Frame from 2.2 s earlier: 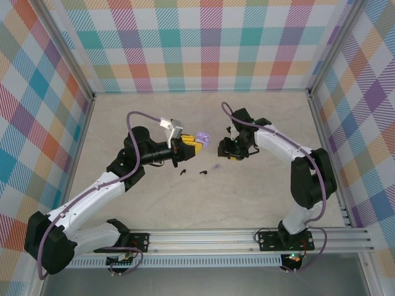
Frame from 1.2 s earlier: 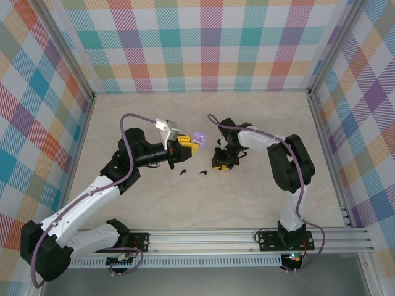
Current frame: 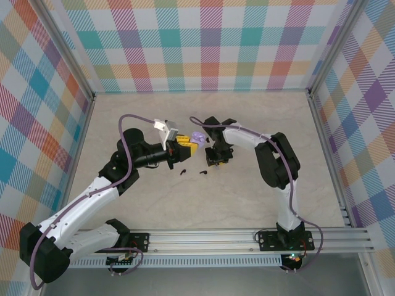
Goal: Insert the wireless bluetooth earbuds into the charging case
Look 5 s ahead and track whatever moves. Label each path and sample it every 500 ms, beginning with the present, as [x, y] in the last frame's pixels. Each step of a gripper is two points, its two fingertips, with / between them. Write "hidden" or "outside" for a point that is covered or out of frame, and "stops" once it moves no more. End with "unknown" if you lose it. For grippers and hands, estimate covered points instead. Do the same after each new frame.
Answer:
purple charging case: [197, 139] [197, 139] [197, 139] [197, 141] [195, 143] [195, 144] [199, 145] [202, 146] [204, 148] stops
purple earbud: [217, 166] [217, 167] [218, 167] [220, 164] [223, 160] [224, 155] [220, 147] hidden hidden hidden [209, 141]
robot's left gripper: [195, 142]/[196, 145] [195, 142]/[196, 145] [194, 142]/[196, 145] [192, 141]/[194, 144] [189, 141]/[191, 143] [192, 146]/[195, 148] [197, 146]/[199, 148] [200, 149]/[202, 151] [203, 150]/[204, 152] stops
robot's right gripper: [212, 165]/[218, 164] [213, 166]/[219, 165] [214, 166]/[219, 165] [215, 165]/[219, 164] [221, 163]/[226, 164] [221, 150]/[224, 152] [218, 139]/[221, 141] [213, 136]/[216, 136] [208, 136]/[211, 136] stops

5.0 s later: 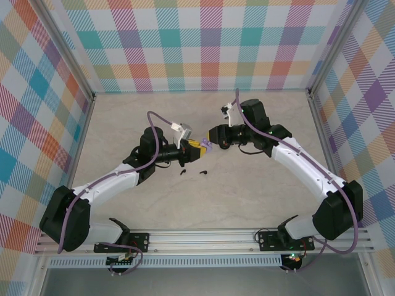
purple charging case: [206, 146] [206, 146] [206, 146] [206, 145] [206, 144] [206, 143] [206, 142] [208, 142] [209, 141] [208, 139] [204, 131]
robot's left gripper: [204, 147]/[205, 149] [204, 148]/[205, 150] [204, 147]/[205, 149] [204, 146]/[205, 147] [204, 146]/[205, 147] [203, 144]/[204, 146] [204, 144]/[205, 146] [206, 145]/[207, 147] [206, 143]/[207, 146] [206, 141]/[207, 143] [203, 135]/[206, 136]
robot's right gripper: [206, 137]/[210, 137] [205, 137]/[208, 137] [204, 138]/[207, 138] [202, 138]/[206, 138] [201, 139]/[207, 138] [212, 129]/[219, 129] [218, 135]/[221, 135] [213, 136]/[215, 136] [213, 138]/[214, 138] [215, 138]/[217, 138] [223, 138]/[227, 138]

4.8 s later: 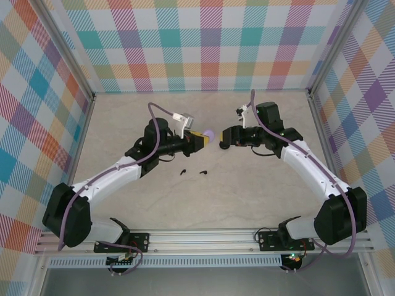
purple charging case: [208, 136] [197, 122] [192, 121] [191, 131] stops
robot's left gripper: [205, 138]/[207, 139] [194, 125]/[197, 124] [189, 123]/[191, 122] [189, 131]/[191, 130] [185, 134]/[192, 131] [175, 135]/[186, 132] [170, 144]/[181, 140] [172, 146]/[183, 143] [172, 147]/[183, 144] [172, 148]/[183, 144] [175, 147]/[186, 143]
robot's right gripper: [220, 137]/[224, 137] [226, 139]/[231, 139] [228, 140]/[232, 141] [229, 144]/[233, 145] [229, 145]/[233, 145] [229, 148]/[237, 149] [223, 143]/[235, 145] [220, 138]/[233, 138] [218, 143]/[230, 143] [214, 148]/[226, 149] [212, 151]/[223, 151]

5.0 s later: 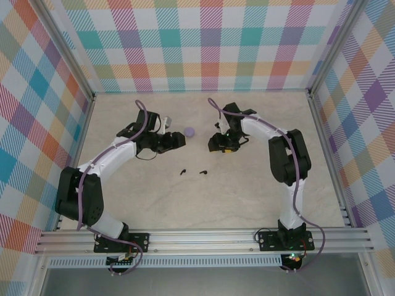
robot's left gripper: [175, 147]/[186, 143] [191, 148]/[200, 143] [207, 146]/[214, 142] [210, 149]/[216, 145] [215, 147]/[220, 144] [216, 147]/[221, 143] [216, 147]/[222, 142] [216, 148]/[221, 144] [218, 147]/[223, 144] [220, 145]/[223, 143] [216, 146]/[218, 145]
robot's right gripper: [211, 151]/[222, 151] [223, 140]/[233, 142] [223, 139]/[229, 140] [223, 140]/[228, 142] [223, 141]/[227, 143] [223, 143]/[226, 144] [223, 143]/[226, 144] [223, 143]/[226, 144] [224, 142]/[227, 144] [225, 142]/[227, 143] [231, 138]/[236, 141]

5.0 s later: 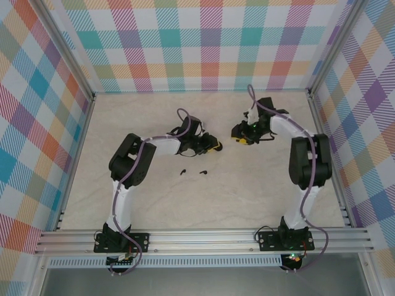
black charging case: [217, 146] [213, 117] [212, 116] [212, 115] [212, 116] [212, 118] [212, 119] [212, 119] [213, 121] [215, 125] [215, 126]
robot's left gripper: [215, 146]/[218, 145] [211, 119]/[213, 118] [210, 116]/[212, 117] [211, 116]/[212, 117] [211, 117]/[213, 118] [211, 118]/[213, 119] [211, 121]/[214, 123] [213, 122]/[214, 123] [213, 123]/[214, 124] [214, 126]/[216, 129] [214, 126]/[215, 130]
robot's right gripper: [231, 137]/[236, 141] [233, 121]/[238, 124] [222, 118]/[225, 119] [217, 117]/[218, 117] [214, 117]/[215, 117] [215, 119]/[215, 118] [215, 120]/[215, 120] [215, 120]/[216, 120] [214, 122]/[217, 120] [220, 122]/[226, 118] [221, 125]/[229, 121]

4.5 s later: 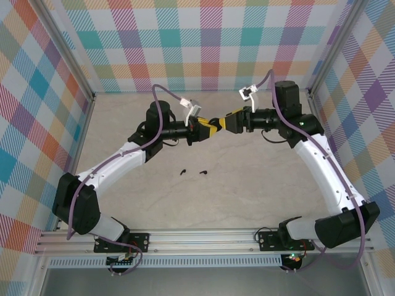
black charging case: [215, 125] [215, 126] [215, 126] [216, 126] [216, 126] [214, 126] [206, 129] [201, 133] stops
robot's left gripper: [214, 127]/[216, 129] [214, 127]/[215, 130] [215, 127]/[216, 130] [215, 127]/[216, 131] [216, 129]/[217, 133] [213, 129]/[214, 132] [205, 132]/[206, 136] [199, 135]/[201, 139] stops
robot's right gripper: [220, 122]/[226, 117] [221, 125]/[229, 121] [218, 128]/[226, 124] [219, 126]/[228, 122] [223, 121]/[233, 118] [232, 119]/[246, 117] [220, 142]/[229, 143] [203, 164]/[209, 165] [200, 174]/[205, 175] [200, 174]/[206, 174] [197, 171]/[203, 170]

